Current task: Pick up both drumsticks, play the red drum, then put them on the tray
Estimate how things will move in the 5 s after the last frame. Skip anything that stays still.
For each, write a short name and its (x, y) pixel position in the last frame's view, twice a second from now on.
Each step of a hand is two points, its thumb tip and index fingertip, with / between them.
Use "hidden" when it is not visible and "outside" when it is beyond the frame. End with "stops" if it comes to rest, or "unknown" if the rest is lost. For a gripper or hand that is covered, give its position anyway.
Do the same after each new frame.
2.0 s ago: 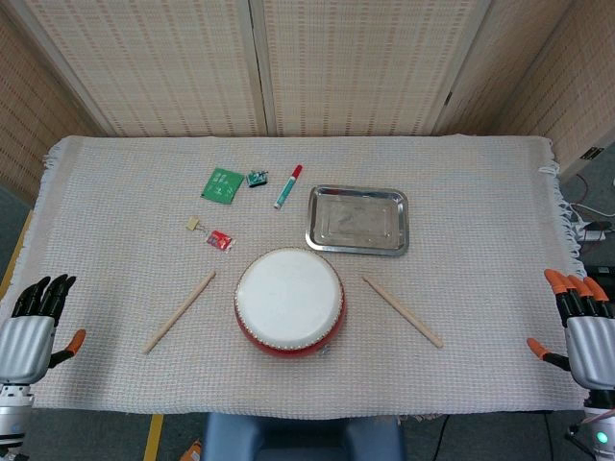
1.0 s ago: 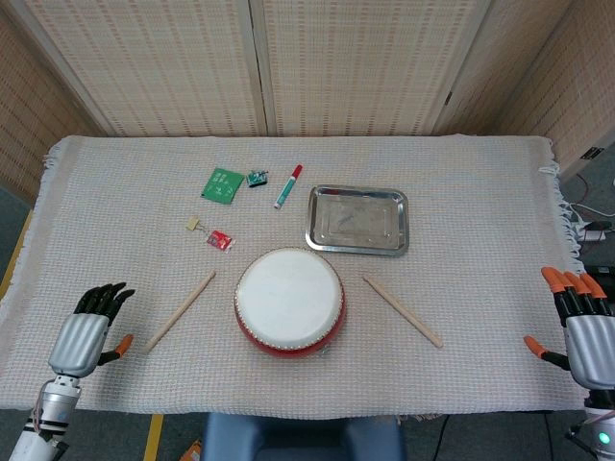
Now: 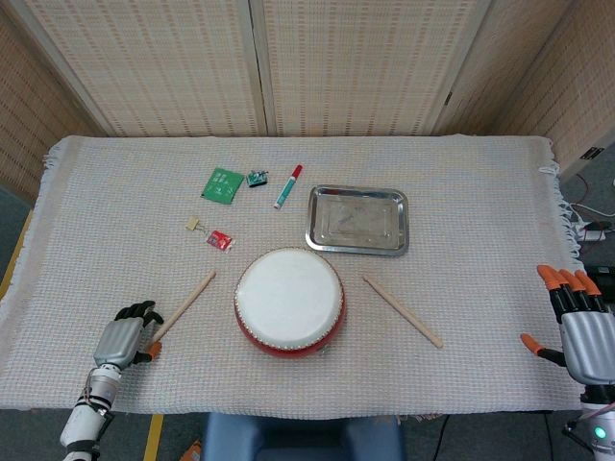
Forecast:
wooden drumstick: (179, 313) (178, 311) (166, 326) (152, 327) (152, 327) (152, 327) (146, 324) (141, 315) (147, 307) (151, 306) (152, 312)
left robot hand: (160, 344)/(161, 322) (149, 344)/(151, 327) (127, 344)/(130, 328) (127, 341)/(132, 319) (150, 336)/(154, 319) (154, 334)/(155, 323) (151, 328)/(152, 318) (145, 317)/(150, 308) (146, 311)/(160, 307) (150, 310)/(170, 310) (158, 315)/(168, 321)
right robot hand: (523, 335)/(539, 267) (521, 336)/(537, 267) (518, 339)/(535, 270) (521, 341)/(539, 272) (528, 342)/(548, 273) (530, 342)/(551, 272) (529, 341)/(551, 271) (528, 338)/(550, 269) (528, 335)/(550, 264) (533, 331)/(558, 260) (534, 332)/(562, 261)

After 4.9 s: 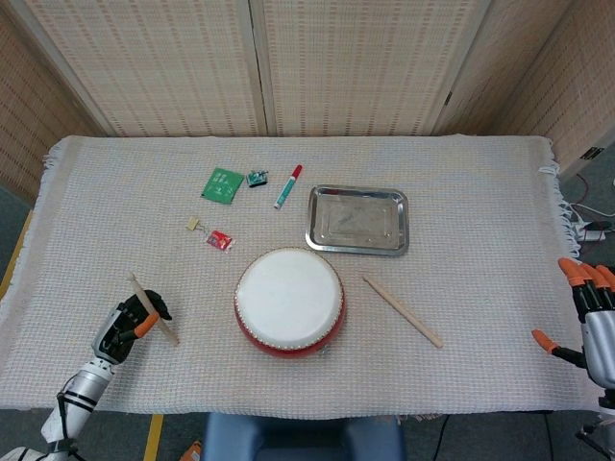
wooden drumstick: (154, 310) (144, 321) (141, 325) (140, 327) (136, 335) (140, 341) (141, 341) (140, 340) (120, 325) (115, 317) (118, 314)
left robot hand: (157, 314)/(170, 318) (161, 321)/(160, 331) (165, 323)/(158, 325) (171, 325)/(156, 330) (170, 338)/(154, 342) (176, 346)/(158, 349) (175, 344)/(157, 353) (165, 338)/(150, 352) (141, 318)/(131, 332) (130, 305)/(121, 323) (129, 301)/(120, 322)
right robot hand: (534, 331)/(561, 260) (535, 333)/(563, 262) (536, 333)/(565, 262) (537, 332)/(567, 261) (536, 332)/(566, 261) (534, 332)/(564, 261) (534, 331)/(564, 260) (530, 333)/(559, 262) (510, 343)/(528, 271) (461, 341)/(464, 274) (424, 341)/(417, 279)

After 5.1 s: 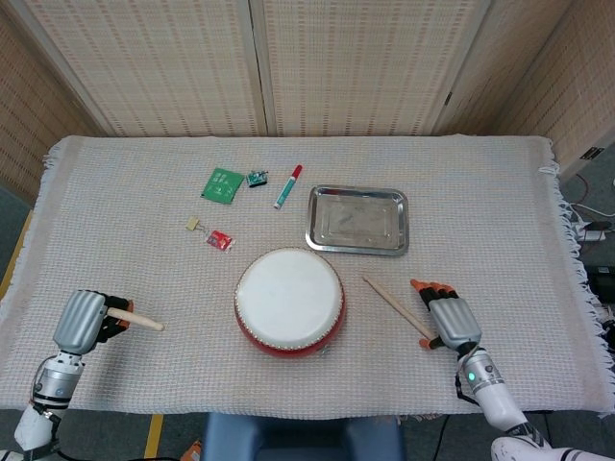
wooden drumstick: (403, 311) (406, 303) (406, 302) (409, 304) (408, 298) (409, 283) (420, 279) (425, 275) (428, 285) (433, 290) (433, 293)
right robot hand: (421, 342)/(412, 281) (433, 322)/(427, 277) (400, 308)/(395, 282) (386, 302)/(383, 289) (386, 302)/(382, 292) (403, 282)/(402, 269) (426, 268)/(412, 262) (420, 274)/(404, 271) (418, 295)/(406, 293) (410, 308)/(410, 304) (401, 315)/(414, 309)

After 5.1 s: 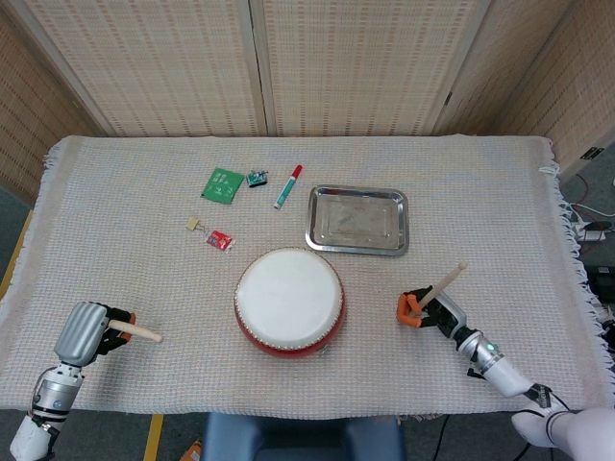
wooden drumstick: (118, 326) (117, 325) (117, 324) (123, 322) (147, 314) (189, 299) (213, 289) (241, 290) (234, 274) (228, 278) (220, 267)
wooden drumstick: (433, 293) (423, 289) (414, 294) (416, 299) (406, 288) (363, 259) (361, 254) (353, 247) (363, 260) (351, 254) (354, 265)
left robot hand: (133, 314)/(122, 334) (132, 314)/(121, 333) (131, 313)/(121, 333) (136, 311)/(125, 331) (156, 303)/(144, 322) (189, 288)/(176, 303) (205, 279)/(192, 293) (223, 281)/(211, 293) (216, 266)/(206, 279) (218, 271)/(208, 283) (205, 257)/(194, 276)
right robot hand: (400, 316)/(415, 309) (392, 307)/(414, 311) (394, 299)/(416, 310) (403, 301)/(422, 310) (400, 292)/(414, 299) (360, 265)/(372, 271) (358, 259)/(370, 266) (350, 252)/(362, 258) (361, 264)/(373, 271) (348, 259)/(360, 266) (352, 268)/(363, 275)

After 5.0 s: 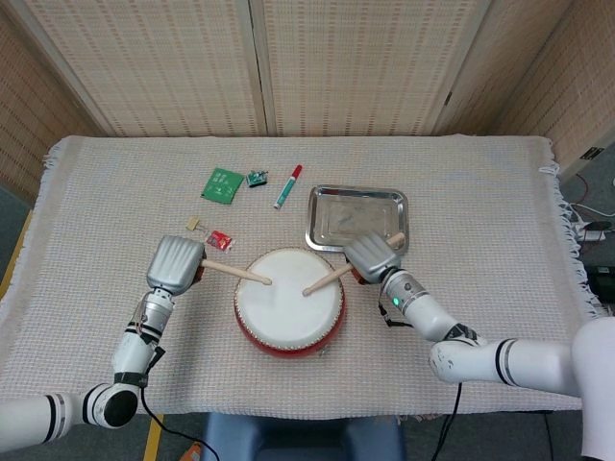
wooden drumstick: (220, 267) (219, 270) (218, 269) (218, 271) (222, 278) (222, 277) (217, 272) (209, 264) (202, 260) (188, 258) (180, 261)
wooden drumstick: (354, 265) (351, 258) (348, 265) (347, 260) (343, 255) (344, 255) (346, 259) (348, 263) (347, 262) (364, 239) (388, 216)
left robot hand: (205, 257)/(194, 276) (206, 261)/(195, 278) (204, 260)/(194, 277) (204, 261)/(194, 278) (209, 271)/(198, 285) (208, 269)/(197, 283) (204, 263)/(193, 279) (195, 252)/(185, 272) (189, 249)/(179, 269) (176, 249)/(168, 269) (169, 253)/(160, 273)
right robot hand: (352, 268)/(363, 275) (347, 263)/(359, 271) (345, 269)/(358, 276) (345, 265)/(357, 271) (340, 260)/(353, 267) (342, 260)/(353, 267) (344, 264)/(356, 270) (347, 268)/(359, 274) (346, 266)/(358, 273) (361, 244)/(372, 251) (383, 223)/(393, 228)

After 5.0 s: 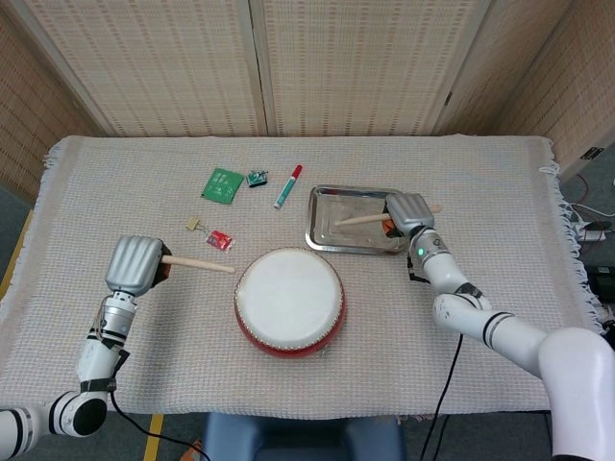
wooden drumstick: (180, 261) (174, 261) (176, 261) (201, 266) (230, 272) (246, 268) (254, 265) (260, 264) (264, 265) stops
wooden drumstick: (388, 216) (374, 214) (362, 226) stops
left robot hand: (169, 253)/(160, 273) (163, 253)/(156, 273) (165, 253)/(158, 273) (189, 257)/(179, 274) (220, 263)/(209, 278) (236, 259)/(225, 273) (243, 256)/(232, 270) (248, 256)/(239, 270) (252, 257)/(242, 270) (252, 256)/(243, 269) (253, 257)/(267, 226)
right robot hand: (383, 223)/(393, 228) (369, 229)/(376, 219) (362, 233)/(356, 186) (337, 244)/(324, 198) (341, 267)/(326, 217) (318, 289)/(304, 249) (294, 294)/(283, 259) (278, 287)/(272, 261) (266, 275)/(268, 262) stops

